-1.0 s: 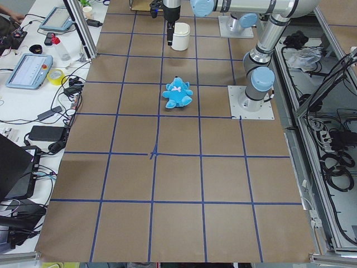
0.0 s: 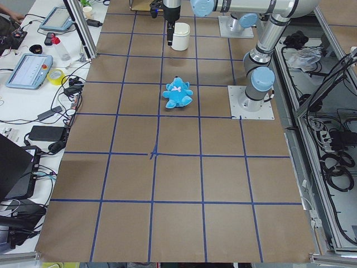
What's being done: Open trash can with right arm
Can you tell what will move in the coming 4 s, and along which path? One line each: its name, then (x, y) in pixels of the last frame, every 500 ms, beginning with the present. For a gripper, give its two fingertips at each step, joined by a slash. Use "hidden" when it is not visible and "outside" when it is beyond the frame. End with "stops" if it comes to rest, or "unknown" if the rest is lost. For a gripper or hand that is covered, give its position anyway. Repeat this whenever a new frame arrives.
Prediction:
right gripper: (177, 13)/(177, 12) (178, 17)/(178, 16) (178, 23)/(178, 22) (179, 26)/(179, 25) (180, 29)/(180, 28) (180, 29)/(180, 28) (180, 30)/(180, 28) (179, 23)/(179, 22) (178, 16)/(178, 15)

